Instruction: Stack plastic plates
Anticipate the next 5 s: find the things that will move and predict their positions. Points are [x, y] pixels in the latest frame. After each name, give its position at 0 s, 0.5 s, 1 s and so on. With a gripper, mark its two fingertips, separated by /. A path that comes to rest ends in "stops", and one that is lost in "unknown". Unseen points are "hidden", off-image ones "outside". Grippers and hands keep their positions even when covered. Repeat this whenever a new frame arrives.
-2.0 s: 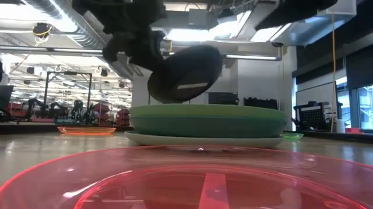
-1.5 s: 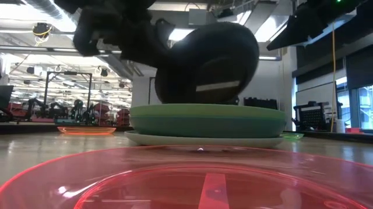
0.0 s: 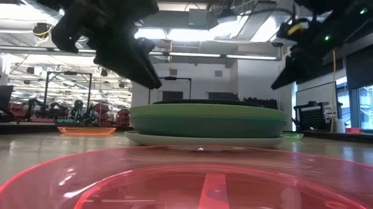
translucent green plate: [279, 135] [279, 135] [279, 135] [279, 135] [258, 119] [233, 99] [213, 88] [208, 98] hidden hidden hidden
robot's left gripper: [159, 86]/[154, 86] [157, 44]/[148, 37] [152, 26]/[144, 18] [152, 27]/[144, 20] [151, 31]/[143, 24] [150, 35]/[142, 29] [150, 34]/[142, 27] [150, 34]/[141, 27] [150, 34]/[142, 26] [143, 54]/[140, 49] [113, 107]/[114, 108]
robot's right gripper: [273, 87]/[274, 84] [274, 112]/[276, 110] [267, 128]/[270, 126] [266, 139]/[269, 135] [267, 137]/[267, 136] [236, 96]/[236, 96] [225, 64]/[225, 64] [226, 94]/[226, 94] [223, 96]/[218, 96] [233, 51]/[222, 54] [225, 57]/[218, 58]

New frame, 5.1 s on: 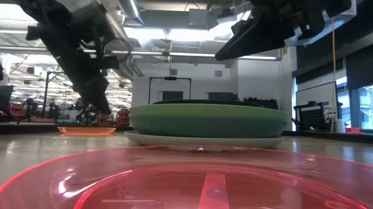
translucent orange plate: [87, 130] [87, 130] [97, 125] [115, 116] [136, 103] [168, 74] [195, 85] hidden hidden hidden hidden
translucent pink plate: [210, 194] [210, 194] [210, 194] [210, 194] [210, 194] [210, 194] [210, 194] [210, 194] [210, 194] [210, 194] [232, 171]
robot's left gripper: [109, 111]/[110, 113] [99, 126]/[101, 129] [95, 133]/[95, 134] [102, 130]/[103, 131] [144, 92]/[144, 92] [170, 53]/[170, 53] [190, 69]/[190, 69] [188, 78]/[188, 78] [184, 70]/[179, 69] [104, 73]/[74, 72] [50, 155]/outside
robot's right gripper: [225, 57]/[218, 58] [226, 60]/[219, 60] [226, 60]/[219, 61] [225, 60]/[219, 61] [226, 62]/[220, 62] [230, 58]/[223, 59] [285, 28]/[268, 34] [300, 52]/[281, 58] [298, 51]/[280, 56] [291, 71]/[273, 75] [290, 102]/[272, 105]

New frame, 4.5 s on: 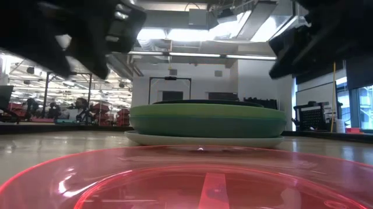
translucent pink plate: [210, 194] [232, 171] [238, 145] [221, 117] [204, 88] [193, 55] [146, 89] [73, 175] [63, 178] [59, 182] [58, 182]
robot's left gripper: [104, 73]/[74, 72] [50, 155]/outside [123, 169]/[93, 184] [123, 167]/[119, 169] [105, 100]/[105, 100] outside outside [164, 12]/[164, 12] [87, 77]/[75, 64] [57, 128]/[46, 123] [59, 142]/[50, 139]
robot's right gripper: [291, 71]/[273, 75] [290, 102]/[272, 105] [285, 105]/[269, 106] [280, 104]/[265, 105] [277, 95]/[262, 98] [291, 40]/[277, 46] [268, 40]/[261, 41] [265, 44]/[259, 45] [265, 45]/[259, 46] [264, 49]/[258, 49] [264, 49]/[258, 49]

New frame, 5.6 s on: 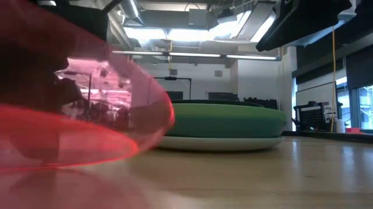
translucent pink plate: [47, 102] [41, 177] [65, 143] [161, 77] [204, 82] [204, 99] hidden hidden hidden hidden hidden
robot's left gripper: [48, 161]/[36, 160] [55, 165]/[45, 166] [78, 124]/[78, 124] [159, 45]/[159, 45] [185, 72]/[185, 72] [185, 90]/[186, 89] [177, 62]/[178, 61] [144, 46]/[143, 46] [114, 52]/[114, 52] [103, 40]/[103, 40] [96, 44]/[96, 44]
robot's right gripper: [264, 49]/[258, 49] [264, 49]/[258, 49] [264, 49]/[258, 49] [264, 49]/[258, 49] [261, 47]/[256, 47] [261, 48]/[257, 48] [262, 51]/[258, 48] [269, 64]/[268, 64] [271, 68]/[270, 69] [286, 63]/[285, 64] [294, 63]/[293, 63]

